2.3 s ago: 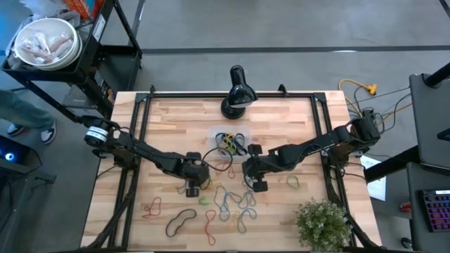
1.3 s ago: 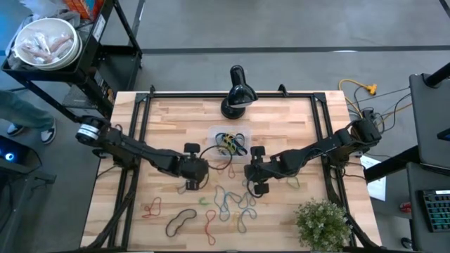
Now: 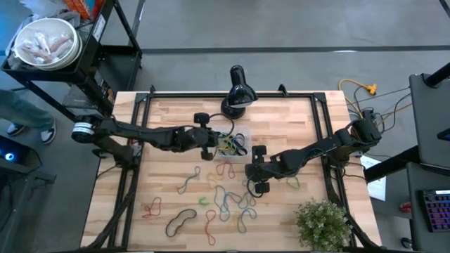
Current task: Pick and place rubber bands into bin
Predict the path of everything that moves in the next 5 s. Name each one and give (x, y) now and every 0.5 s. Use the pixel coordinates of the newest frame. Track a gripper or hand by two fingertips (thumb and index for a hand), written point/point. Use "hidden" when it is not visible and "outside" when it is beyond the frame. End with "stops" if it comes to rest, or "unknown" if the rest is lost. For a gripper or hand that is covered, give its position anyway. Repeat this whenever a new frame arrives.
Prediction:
robot's left gripper: (219, 132)/(219, 132) (221, 137)/(221, 140) (220, 133)/(220, 140) (210, 137)/(211, 143) (202, 139)/(203, 146) stops
robot's right gripper: (250, 170)/(249, 167) (250, 170)/(249, 167) (258, 170)/(258, 167) (276, 182)/(277, 179) (287, 185)/(288, 182) (290, 185)/(293, 180) (288, 187)/(291, 183) (290, 186)/(291, 185) (288, 183)/(288, 183) (268, 177)/(268, 177) (245, 158)/(245, 158)

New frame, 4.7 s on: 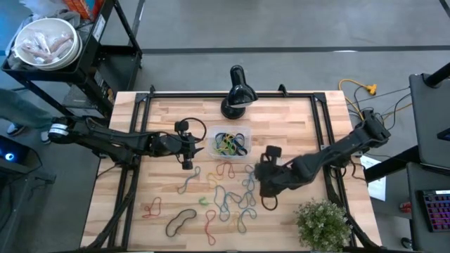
robot's left gripper: (202, 140)/(203, 146) (202, 140)/(203, 146) (202, 140)/(203, 146) (203, 140)/(203, 146) (203, 140)/(204, 146) (203, 140)/(204, 146) (194, 151)/(195, 157) (194, 161)/(194, 167) (200, 163)/(199, 168) (198, 165)/(198, 170) (195, 170)/(195, 170)
robot's right gripper: (257, 167)/(257, 167) (240, 148)/(240, 148) (240, 136)/(240, 136) (239, 135)/(239, 135) (239, 136)/(239, 136) (238, 137)/(239, 134) (237, 148)/(238, 142) (240, 164)/(240, 159) (246, 172)/(246, 168) stops

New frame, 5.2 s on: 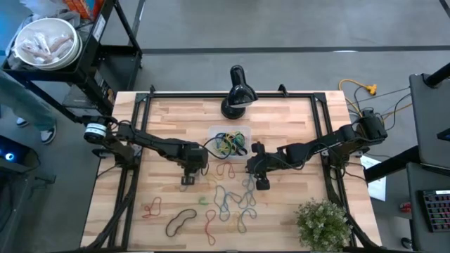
gray-blue rubber band: (190, 179) (192, 173) (203, 158) (213, 150) (221, 145) (225, 141) stops
robot's left gripper: (195, 169)/(195, 169) (193, 160)/(193, 160) (204, 147)/(204, 147) (217, 133)/(217, 133) (219, 131)/(219, 131) (220, 130)/(220, 133) (219, 133)/(220, 138) (210, 139)/(210, 145) (207, 141)/(208, 147) stops

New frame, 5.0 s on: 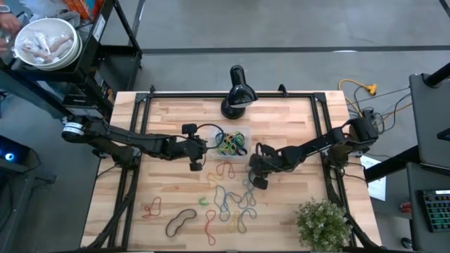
teal rubber band: (255, 171) (255, 171) (254, 171) (250, 171) (246, 169) (238, 150) (234, 143) stops
hand on the left: (4, 40)/(7, 44) (7, 48)/(11, 53) (11, 57)/(15, 62) outside outside outside outside outside outside outside outside
robot's left gripper: (207, 142)/(208, 147) (207, 142)/(208, 147) (207, 142)/(208, 147) (207, 142)/(208, 147) (207, 142)/(208, 147) (207, 142)/(208, 147) (207, 142)/(208, 147) (207, 142)/(208, 147) (207, 143)/(208, 149) (208, 164)/(207, 169) (209, 171)/(209, 176)
robot's right gripper: (253, 170)/(254, 167) (254, 169)/(255, 167) (254, 170)/(254, 170) (251, 172)/(251, 172) (243, 169)/(243, 169) (237, 148)/(237, 148) (240, 135)/(240, 135) (242, 134)/(242, 134) (240, 140)/(241, 135) (240, 152)/(240, 147) (244, 164)/(244, 161)

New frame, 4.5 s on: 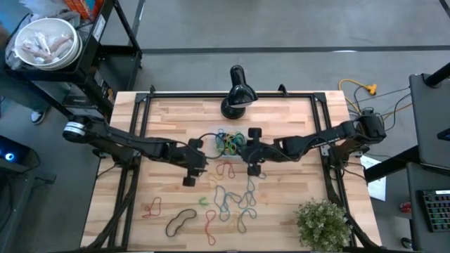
yellow rubber band: (214, 180) (214, 180) (214, 180) (214, 180) (214, 180) (213, 180) (212, 177) (208, 169) (216, 155) (228, 145) (227, 144)
robot's left gripper: (208, 164)/(207, 169) (209, 171)/(209, 176) (210, 170)/(210, 175) (208, 170)/(209, 175) (209, 171)/(209, 176) (209, 173)/(209, 178) (208, 175)/(208, 176) (206, 166)/(206, 166) (214, 143)/(214, 143) (221, 133)/(221, 133) (222, 132)/(222, 132)
robot's right gripper: (240, 152)/(240, 147) (244, 164)/(244, 161) (247, 167)/(247, 164) stops

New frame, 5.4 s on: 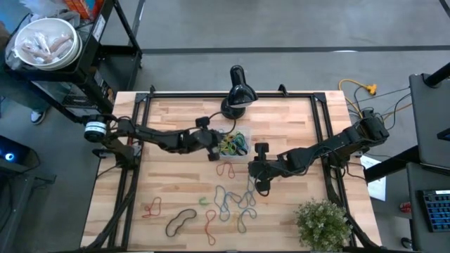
blue rubber band: (255, 180) (255, 180) (255, 180) (255, 180) (255, 180) (255, 180) (255, 180) (255, 181) (252, 180) (241, 164) (237, 145)
robot's left gripper: (222, 134)/(222, 135) (223, 131)/(224, 136) (212, 138)/(214, 144) (202, 148)/(203, 154) stops
robot's right gripper: (249, 167)/(249, 164) (249, 167)/(249, 164) (254, 176)/(254, 174) (252, 176)/(252, 173) (253, 177)/(253, 172) (255, 176)/(255, 171) (257, 177)/(257, 175) (261, 180)/(261, 180) (254, 174)/(254, 174) (242, 157)/(242, 157) (239, 137)/(239, 137)

